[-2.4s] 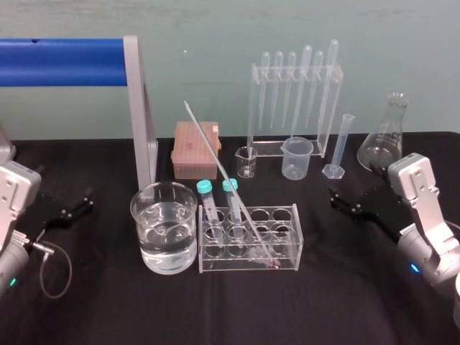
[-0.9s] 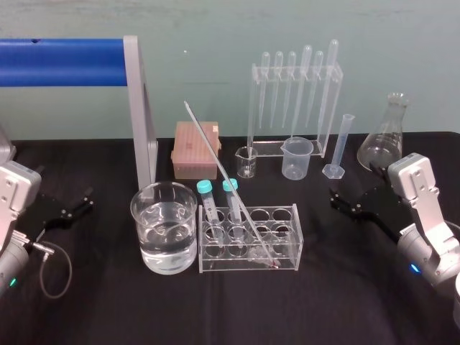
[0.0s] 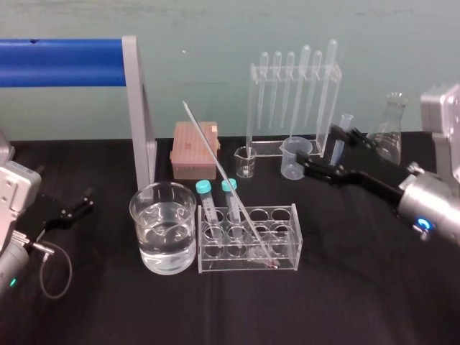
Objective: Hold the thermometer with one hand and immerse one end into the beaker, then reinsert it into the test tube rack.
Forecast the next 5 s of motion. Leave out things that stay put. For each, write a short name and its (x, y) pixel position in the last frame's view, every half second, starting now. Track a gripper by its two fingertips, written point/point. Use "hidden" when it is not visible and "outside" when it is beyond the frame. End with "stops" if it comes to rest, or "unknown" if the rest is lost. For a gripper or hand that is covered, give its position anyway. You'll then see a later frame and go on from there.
glass thermometer: (230, 184) (230, 184) (230, 184) (230, 184) (230, 184) (230, 184) (236, 160) (244, 129) (252, 99) (235, 46) (198, 28)
robot's right gripper: (295, 150)/(326, 127) (221, 165)/(244, 134) (192, 167)/(217, 138) (189, 165)/(213, 136) (188, 160)/(213, 133) (194, 155)/(207, 139) (202, 149)/(205, 146) (206, 120)/(208, 118) (243, 54)/(245, 53) outside outside

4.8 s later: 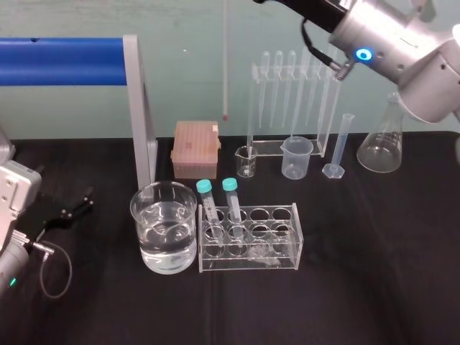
glass thermometer: (225, 14) (157, 49) (146, 92) (149, 127) (155, 160) (154, 163) (154, 164) (153, 165) stops
robot's right gripper: outside outside (122, 56)/(124, 54) (129, 107)/(131, 104) (132, 125)/(133, 123) (132, 126)/(133, 124) (131, 128)/(133, 126) (131, 130)/(132, 127) (131, 131)/(132, 129) stops

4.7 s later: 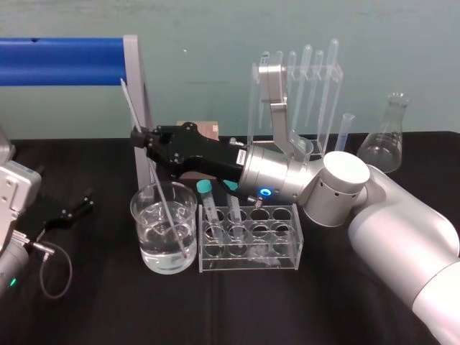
glass thermometer: (153, 168) (155, 169) (155, 171) (156, 172) (157, 172) (157, 170) (166, 150) (211, 65) (252, 51) (258, 101) (251, 132)
robot's right gripper: (131, 134)/(132, 131) (132, 135)/(134, 133) (132, 137)/(134, 135) (133, 139)/(135, 137) (134, 139)/(136, 136) (134, 138)/(136, 136) (133, 118)/(135, 116) outside outside (251, 65)/(253, 63) (236, 97)/(238, 95)

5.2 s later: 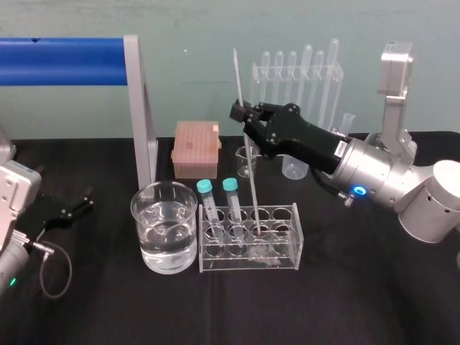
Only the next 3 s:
glass thermometer: (247, 142) (241, 166) (238, 172) (236, 178) (233, 182) (231, 183) (228, 184)
robot's right gripper: (232, 106)/(234, 104) (223, 132)/(224, 130) (217, 144)/(219, 142) (216, 145)/(217, 143) (210, 149)/(219, 137) (223, 123)/(245, 97) (314, 124)/(350, 106)

